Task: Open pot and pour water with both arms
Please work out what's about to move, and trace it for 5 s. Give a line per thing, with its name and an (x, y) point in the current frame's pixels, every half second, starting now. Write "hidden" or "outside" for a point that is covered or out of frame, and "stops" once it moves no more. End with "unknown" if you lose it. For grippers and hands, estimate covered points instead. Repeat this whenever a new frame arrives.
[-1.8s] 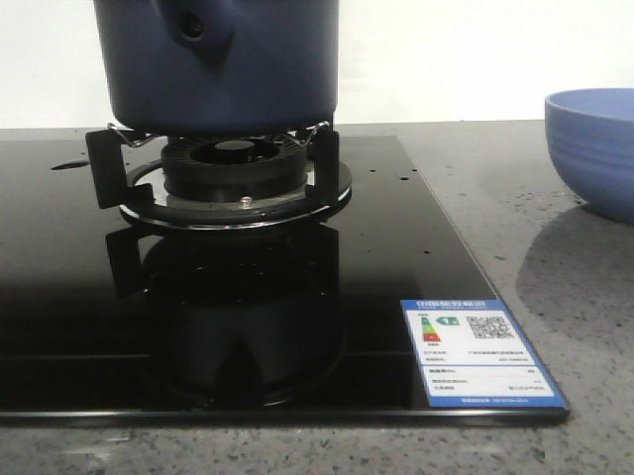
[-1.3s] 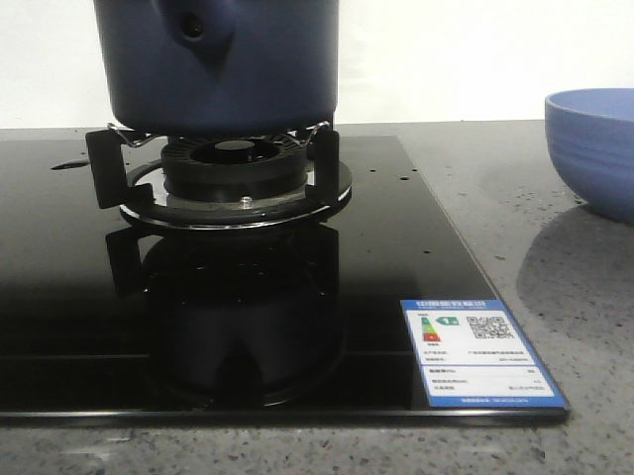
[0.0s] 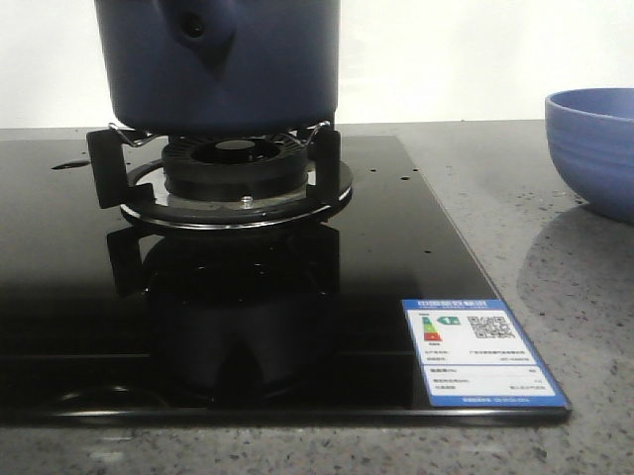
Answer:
light blue bowl: (606, 154) (603, 154) (585, 110) hidden hidden hidden hidden hidden hidden hidden hidden

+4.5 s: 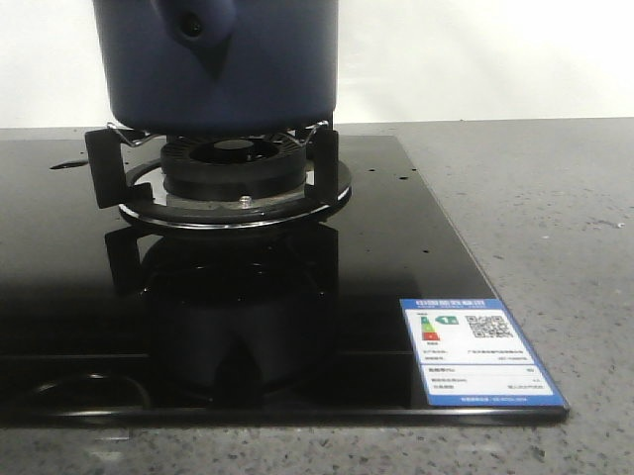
light blue bowl: hidden hidden hidden hidden (571, 107) (562, 139) (561, 144) stops

